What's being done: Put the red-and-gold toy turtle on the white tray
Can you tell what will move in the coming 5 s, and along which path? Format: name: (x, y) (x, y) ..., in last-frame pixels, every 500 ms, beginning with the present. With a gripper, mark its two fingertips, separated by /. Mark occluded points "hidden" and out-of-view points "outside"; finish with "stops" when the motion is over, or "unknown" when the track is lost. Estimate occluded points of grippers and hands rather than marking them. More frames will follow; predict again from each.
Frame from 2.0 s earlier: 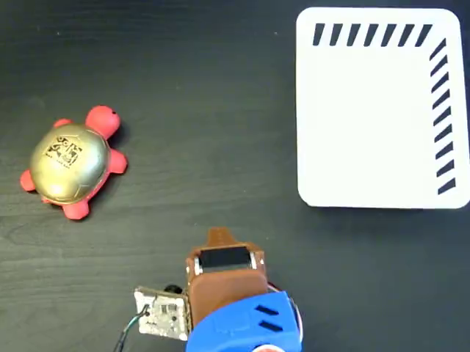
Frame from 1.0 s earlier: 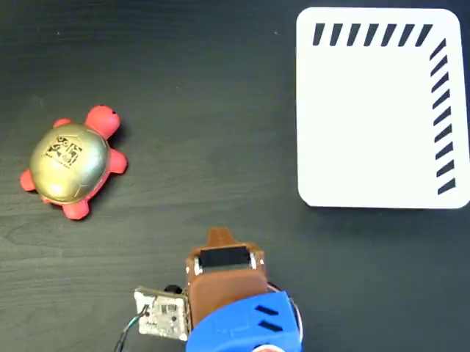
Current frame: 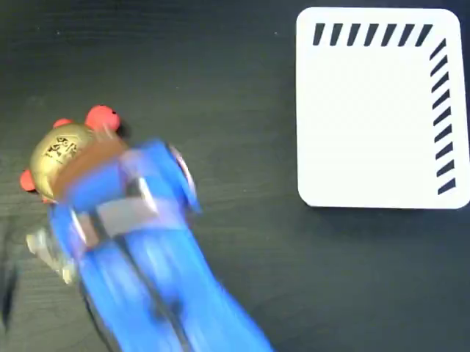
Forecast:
red-and-gold toy turtle: (74, 161) (74, 161) (74, 161) (74, 161) (74, 161) (76, 161) (81, 159) (87, 157) (78, 70) (236, 29) (400, 74)
robot gripper: (90, 156)/(95, 167) (55, 112)/(75, 154) (55, 117)/(82, 180) (58, 120)/(86, 188) (60, 124)/(90, 195) (63, 127)/(92, 197) (69, 128)/(95, 192) (74, 128)/(97, 188) (62, 42)/(89, 105) (235, 3)/(239, 62) (408, 43)/(392, 109)

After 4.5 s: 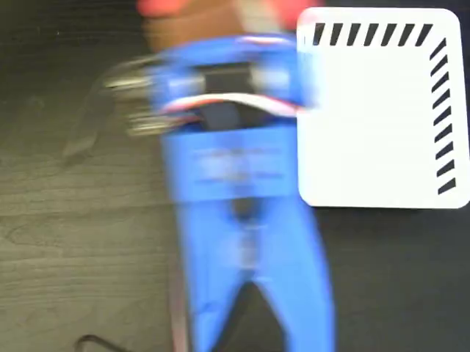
red-and-gold toy turtle: (225, 26) (389, 71) (397, 72) (389, 78) (376, 91) (370, 92) stops
robot gripper: (223, 1)/(228, 59) (396, 40)/(382, 105) (405, 41)/(389, 106) (396, 47)/(381, 111) (382, 61)/(369, 123) (373, 49)/(368, 129) (373, 32)/(373, 131) (361, 32)/(357, 119) (328, 34)/(319, 92) (225, 114)/(224, 135) (204, 210)/(206, 220)

